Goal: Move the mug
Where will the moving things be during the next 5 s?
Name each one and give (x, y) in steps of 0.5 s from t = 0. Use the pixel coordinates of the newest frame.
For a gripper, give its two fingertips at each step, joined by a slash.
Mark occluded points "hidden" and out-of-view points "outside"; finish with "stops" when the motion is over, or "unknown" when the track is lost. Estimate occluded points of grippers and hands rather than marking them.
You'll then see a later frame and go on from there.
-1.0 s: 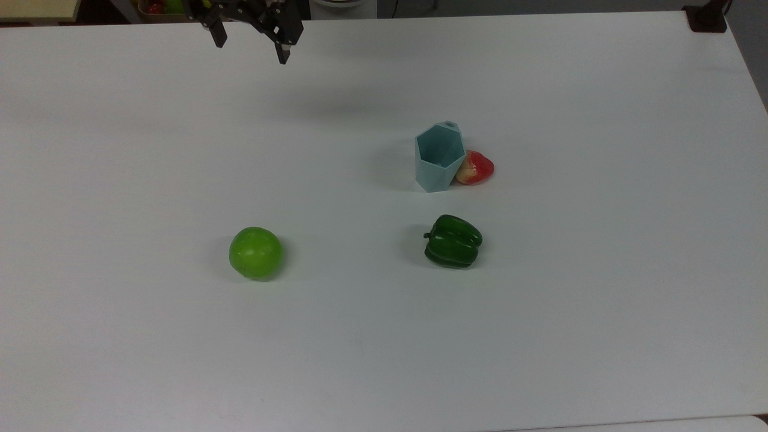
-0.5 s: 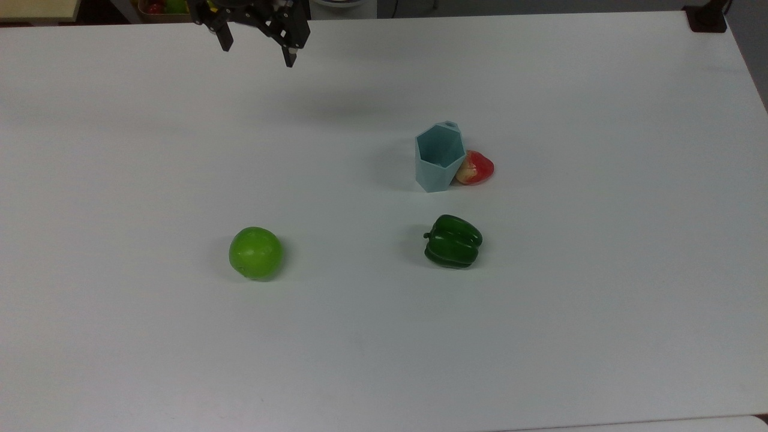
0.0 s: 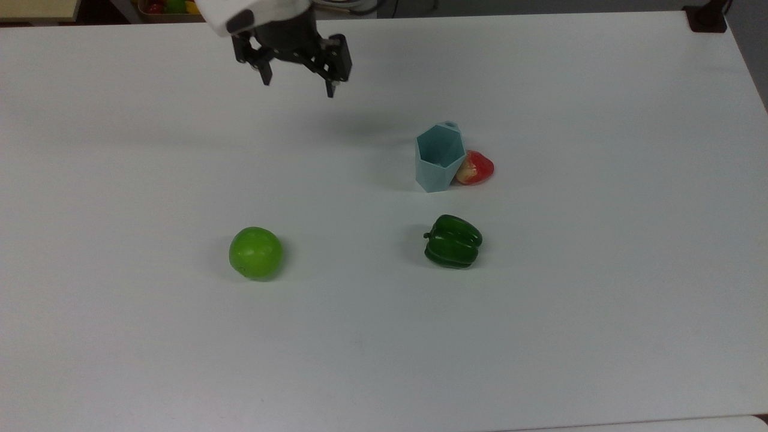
light blue hexagonal mug: (439, 157) (439, 157) (439, 157) (439, 157) (439, 157) (439, 157) (438, 159) (438, 160) (425, 159) (361, 154) (265, 147)
gripper: (270, 80)/(328, 91) (340, 107)/(397, 111) (397, 101)/(451, 108) (409, 98)/(459, 107) (424, 118)/(468, 129) (428, 124)/(460, 132) (434, 127)/(451, 132) (436, 128)/(450, 132) (433, 126)/(448, 130) (371, 123)/(385, 128) (269, 115)/(284, 120)

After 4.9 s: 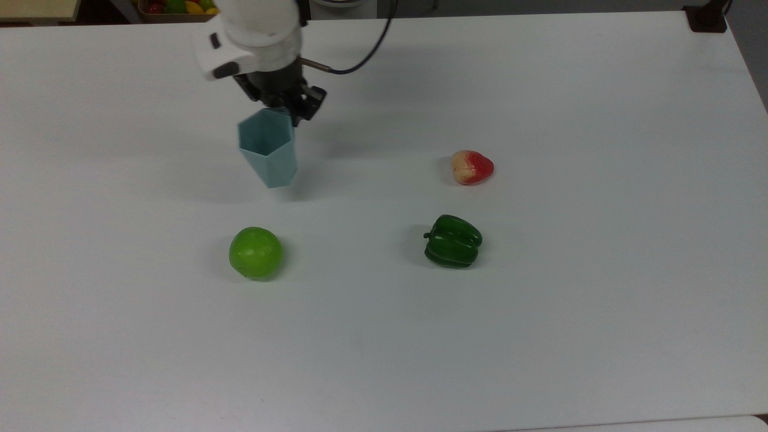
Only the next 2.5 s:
light blue hexagonal mug: (269, 146) (251, 150) (258, 155) stops
gripper: (287, 116)/(301, 122) (263, 119)/(277, 124) (269, 124)/(283, 129) (257, 118)/(295, 131) (236, 102)/(288, 117) (195, 53)/(251, 67)

